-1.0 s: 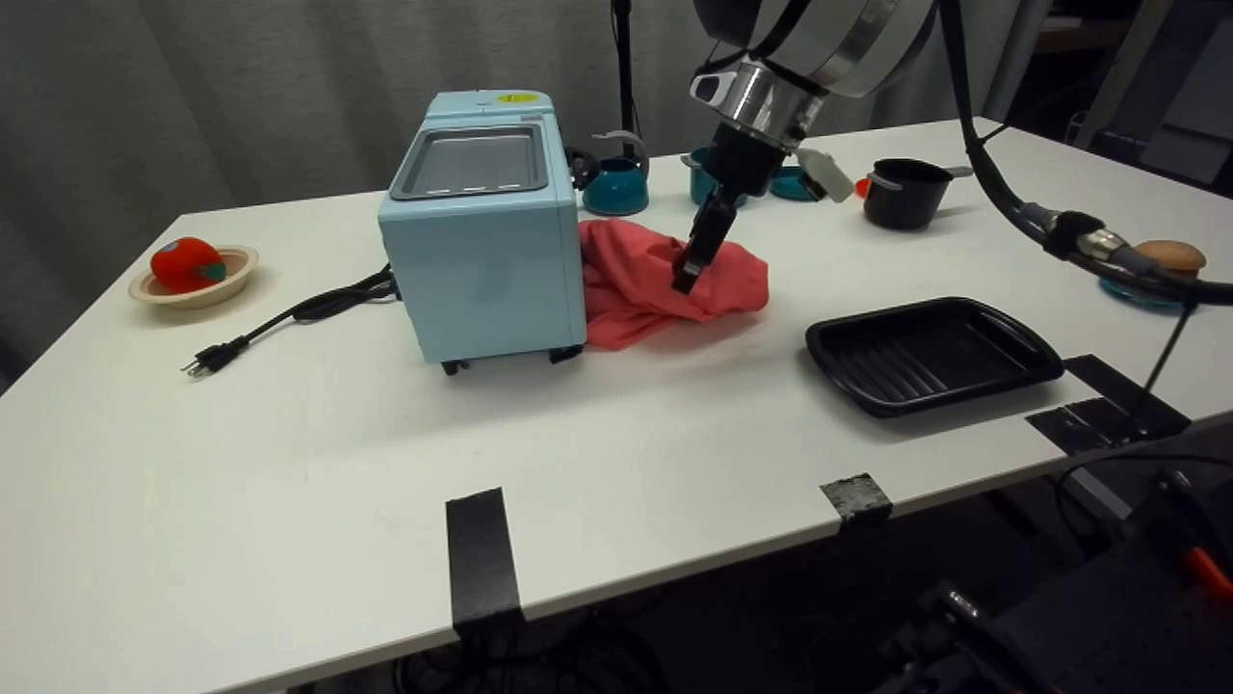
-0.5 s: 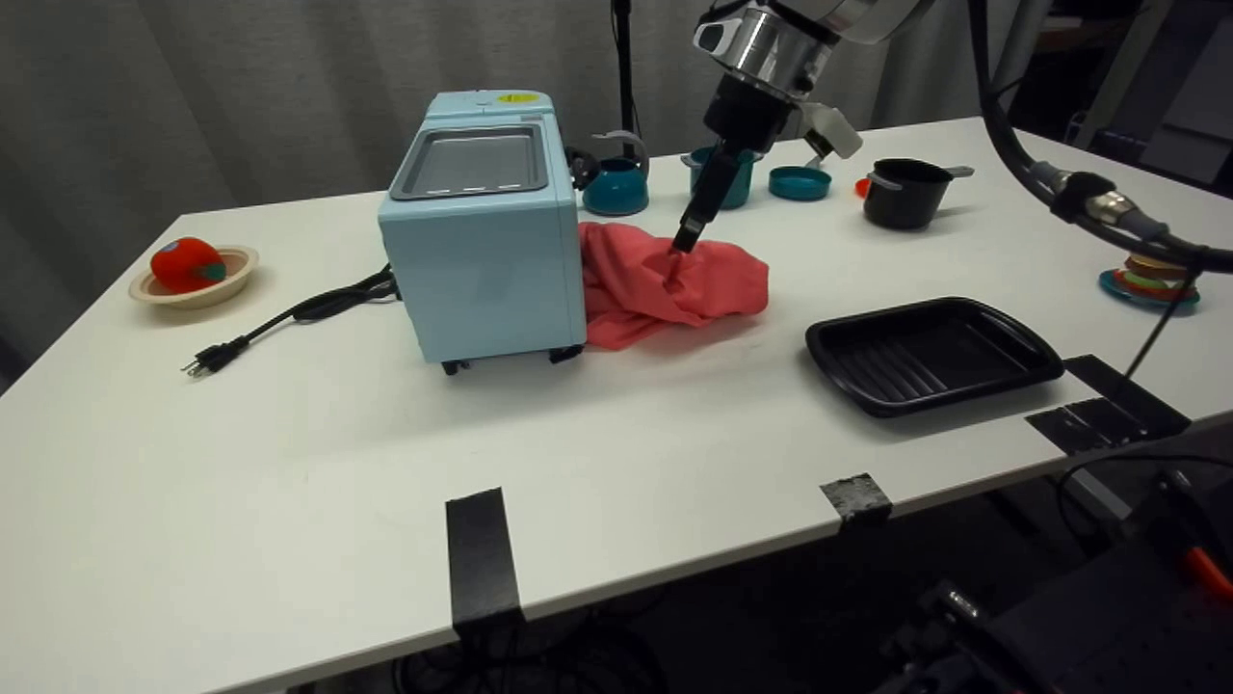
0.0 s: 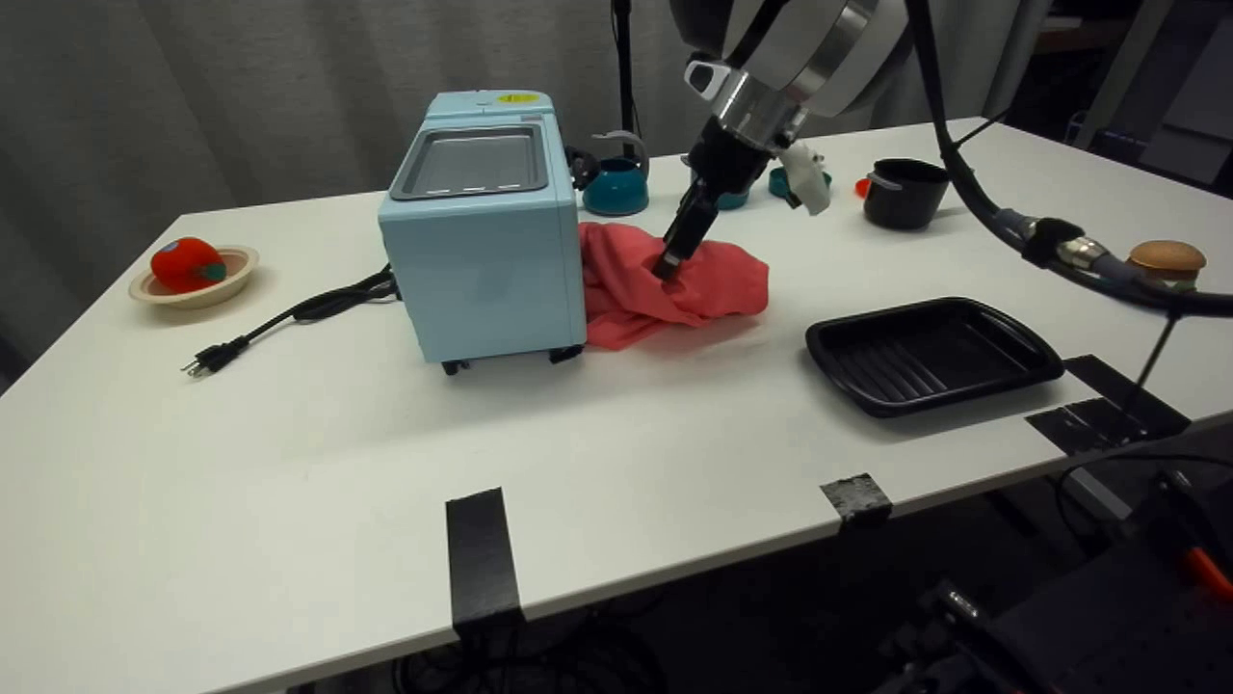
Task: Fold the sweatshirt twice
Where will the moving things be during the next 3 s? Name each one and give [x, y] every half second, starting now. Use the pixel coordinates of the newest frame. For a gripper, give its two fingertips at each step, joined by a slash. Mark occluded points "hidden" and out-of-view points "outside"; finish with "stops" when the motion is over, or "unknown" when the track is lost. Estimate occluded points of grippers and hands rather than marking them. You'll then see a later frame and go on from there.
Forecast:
red cloth: [667, 283] [670, 282] [725, 244] [790, 228] stops
gripper: [671, 245]/[661, 275] [684, 286]/[675, 321] [748, 248]/[734, 282] [809, 236]/[789, 267] [794, 202]/[771, 230] [799, 136]/[773, 165] [826, 124]/[799, 153]

